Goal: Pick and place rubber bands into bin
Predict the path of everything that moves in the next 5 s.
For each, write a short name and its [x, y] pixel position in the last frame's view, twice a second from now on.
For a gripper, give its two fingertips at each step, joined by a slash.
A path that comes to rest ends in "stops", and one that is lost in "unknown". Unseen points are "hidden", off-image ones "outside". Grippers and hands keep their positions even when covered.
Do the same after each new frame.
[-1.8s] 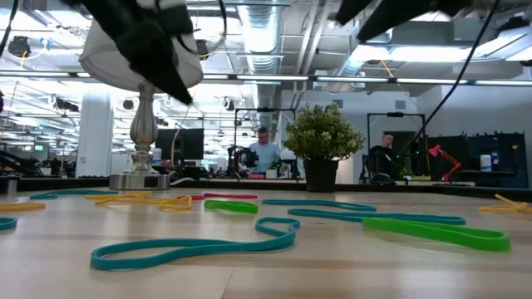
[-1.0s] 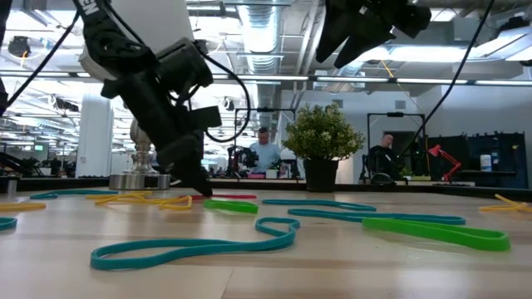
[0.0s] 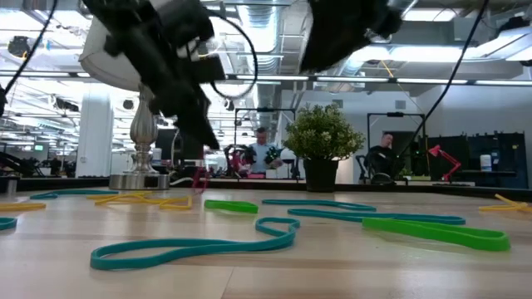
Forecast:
red rubber band: [215, 167] [193, 116] [188, 115] [196, 121] [199, 118] [237, 125] hidden hidden hidden hidden hidden
robot's left gripper: [217, 148]/[217, 148] [196, 99]/[196, 99] [197, 98]/[197, 98] [200, 96]/[200, 96] [199, 96]/[199, 96] [200, 98]/[198, 98] [202, 97]/[200, 99] [208, 90]/[207, 93] stops
robot's right gripper: [301, 70]/[313, 71] [218, 95]/[233, 89] [192, 97]/[206, 96] [195, 107]/[204, 107] [209, 121]/[209, 121] [234, 140]/[234, 140] [354, 56]/[354, 56] outside outside outside outside

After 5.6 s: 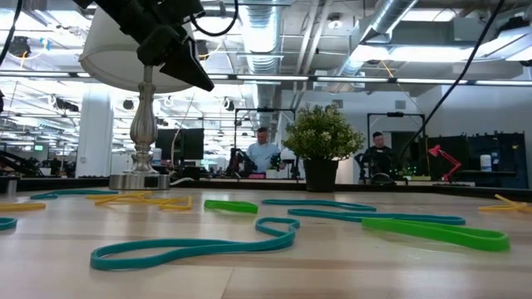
robot's left gripper: [212, 87]/[211, 89] [163, 103]/[159, 105] [127, 63]/[125, 59] [155, 89]/[153, 84] [154, 153]/[150, 151] [151, 199]/[144, 202] [142, 196]/[135, 198] [146, 172]/[138, 171] [131, 189]/[121, 190] [132, 205]/[123, 207] [171, 146]/[171, 146]
robot's right gripper: outside [488, 80]/[501, 77] [457, 69]/[469, 71] [441, 124]/[450, 128] [423, 128]/[431, 131] [419, 128]/[427, 131] [416, 127]/[425, 130] [416, 126]/[425, 130] [415, 126]/[424, 129] [414, 125]/[423, 129] [425, 130]/[434, 134]

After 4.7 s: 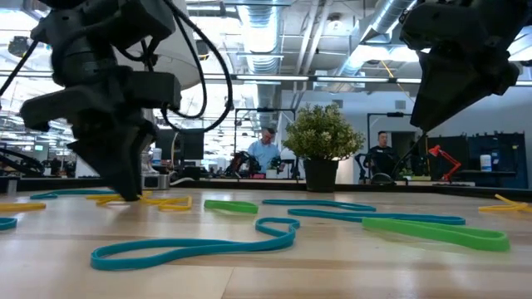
robot's left gripper: [137, 198]/[133, 199] [210, 47]/[210, 47] outside outside outside outside outside outside outside outside outside
robot's right gripper: [414, 125]/[423, 129] [451, 131]/[460, 137] outside outside outside outside outside outside outside outside outside

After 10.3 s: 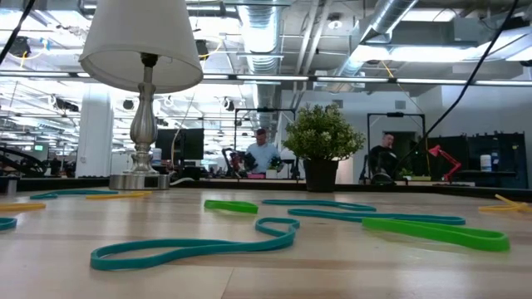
yellow rubber band: [513, 206] [513, 206] [513, 206] [513, 206] [513, 206] [513, 206] [513, 206] [513, 206] [513, 206] [514, 203] [516, 181]
robot's left gripper: outside outside outside outside outside outside [133, 31]/[130, 26] [127, 42]/[120, 35] [129, 40]/[122, 33] stops
robot's right gripper: outside outside outside outside [526, 106]/[525, 109] [504, 141]/[509, 142] [513, 163]/[522, 163] [520, 196]/outside [504, 195]/[517, 195] [510, 212]/[524, 211] [501, 210]/[502, 210]

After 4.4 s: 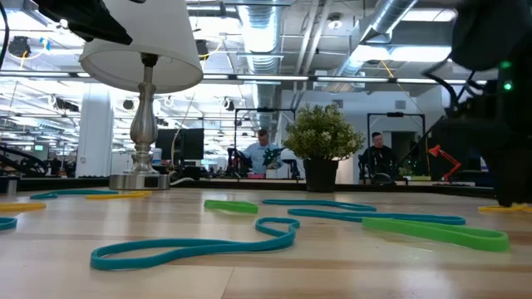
yellow rubber band: [514, 208] [515, 185] [517, 163] hidden hidden hidden hidden hidden hidden hidden hidden
robot's left gripper: [130, 40]/[125, 34] [130, 40]/[125, 34] [132, 42]/[127, 37] [131, 62]/[128, 59] [136, 52]/[133, 47] [139, 42]/[135, 36] [143, 23]/[139, 16] [117, 68]/[112, 60] [71, 105]/[59, 95] [15, 183]/outside outside
robot's right gripper: [509, 207]/[523, 206] [504, 210]/[509, 210] [521, 141]/[522, 141] outside outside outside outside [302, 37]/[312, 44] [325, 28]/[333, 32] [383, 26]/[389, 37] [373, 62]/[379, 70]

